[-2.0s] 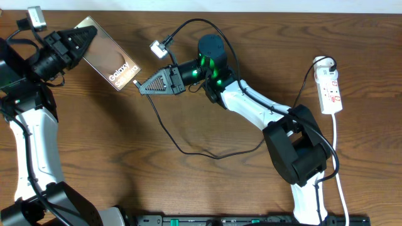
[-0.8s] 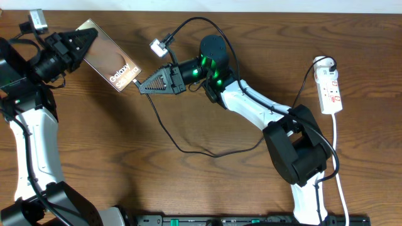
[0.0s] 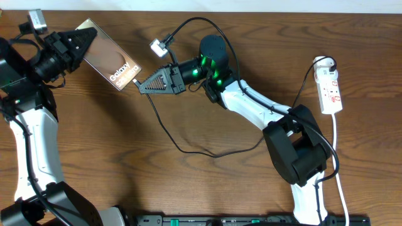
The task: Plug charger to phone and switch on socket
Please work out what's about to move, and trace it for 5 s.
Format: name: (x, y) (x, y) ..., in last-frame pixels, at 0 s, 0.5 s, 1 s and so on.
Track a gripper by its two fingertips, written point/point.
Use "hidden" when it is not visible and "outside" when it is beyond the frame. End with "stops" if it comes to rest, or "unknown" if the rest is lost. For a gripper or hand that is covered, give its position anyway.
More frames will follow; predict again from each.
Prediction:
Galaxy smartphone: (108, 55) (112, 54) (113, 56) (114, 58) (116, 58) (117, 58) (119, 59) (121, 62) (125, 68) (129, 75) (130, 86)
black charger cable: (240, 151) (240, 151) (240, 152) (241, 152) (241, 152) (241, 152) (241, 152) (241, 152) (243, 154) (245, 157) (247, 162)
robot's left gripper: (95, 31)/(95, 30) (100, 30)/(100, 30) (103, 33)/(103, 33) (104, 34)/(104, 34) (107, 34)/(107, 34) (109, 34)/(109, 34) (110, 34)/(110, 34) (116, 38)/(116, 38) (117, 40)/(117, 40) (119, 46)/(119, 46) (125, 73)/(125, 72)
robot's right gripper: (141, 90)/(141, 90) (141, 91)/(141, 91) (143, 94)/(143, 94) (143, 95)/(143, 95) (144, 96)/(144, 96) (143, 95)/(143, 95) (143, 95)/(143, 95) (141, 90)/(140, 87) (141, 92)/(140, 86) (156, 77)/(155, 73) (175, 62)/(179, 68)

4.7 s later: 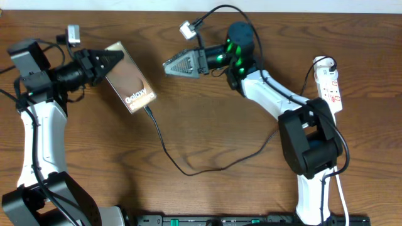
Galaxy smartphone: (130, 77) (130, 92) (131, 102) (145, 109) (150, 117) (151, 125) (153, 131) (154, 140) stops
black charger cable: (246, 158) (248, 164) (249, 169) (255, 178) (258, 181) (259, 185) (261, 186) (264, 190) stops
robot's left gripper: (123, 55)/(123, 54) (124, 78)/(124, 78) (124, 81)/(124, 81) (144, 92)/(144, 92) (147, 99)/(148, 99) (148, 109)/(148, 108) (149, 115)/(150, 115) (151, 125)/(152, 124) (151, 125)/(153, 123) (150, 126)/(154, 122) (149, 126)/(157, 120)
robot's right gripper: (167, 69)/(166, 66) (175, 63)/(182, 72) (182, 75)/(198, 83) (196, 77)/(216, 86) (199, 79)/(220, 88) stops

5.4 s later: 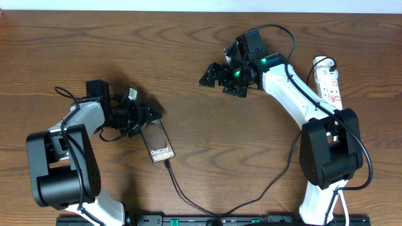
robot's left gripper: (149, 127)/(161, 116) (149, 127)/(162, 115) (147, 131)/(162, 118) (144, 134)/(160, 121) (141, 137)/(157, 122) (138, 140)/(155, 125) (113, 113)/(137, 101) (143, 78)/(173, 78) stops
robot's right gripper: (201, 82)/(223, 90) (201, 82)/(223, 90) (201, 82)/(223, 90) (201, 82)/(223, 90) (201, 82)/(223, 90) (202, 82)/(223, 90) (204, 81)/(226, 89) (294, 50)/(327, 67) (318, 58)/(351, 76) (346, 58)/(374, 70) (330, 65)/(352, 73)

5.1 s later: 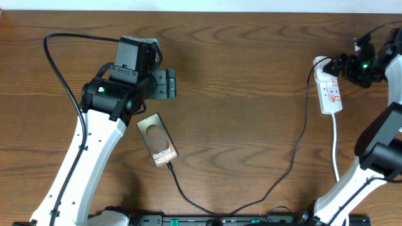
robot's right gripper: (324, 69)/(345, 77) (320, 70)/(341, 76) (316, 71)/(337, 77) (316, 74)/(334, 79) (317, 73)/(337, 79) (314, 74)/(334, 80) (313, 74)/(333, 80) (313, 76)/(332, 82) (315, 76)/(333, 84) (361, 38)/(395, 56) (370, 34)/outside

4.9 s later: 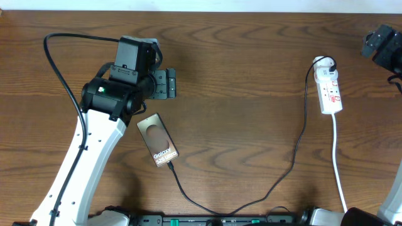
robot's left gripper: (143, 77)/(173, 78) (139, 79)/(170, 80) (120, 94)/(152, 98) (96, 119)/(129, 119) (100, 131)/(128, 126) stops
robot's right gripper: (370, 34)/outside (370, 35)/outside (370, 35)/outside (370, 35)/outside (370, 35)/outside (370, 35)/outside (370, 35)/outside (370, 35)/outside (370, 35)/outside (330, 23)/(366, 33) (284, 92)/(319, 87)

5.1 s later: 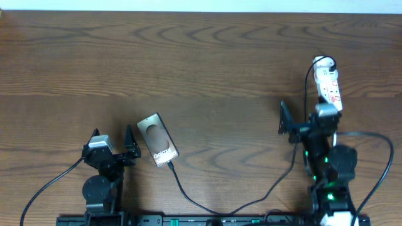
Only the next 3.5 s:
robot's right gripper: (283, 104)/(318, 99) (287, 129)/(321, 127) (292, 128)/(328, 127) (297, 127)/(332, 128) stops

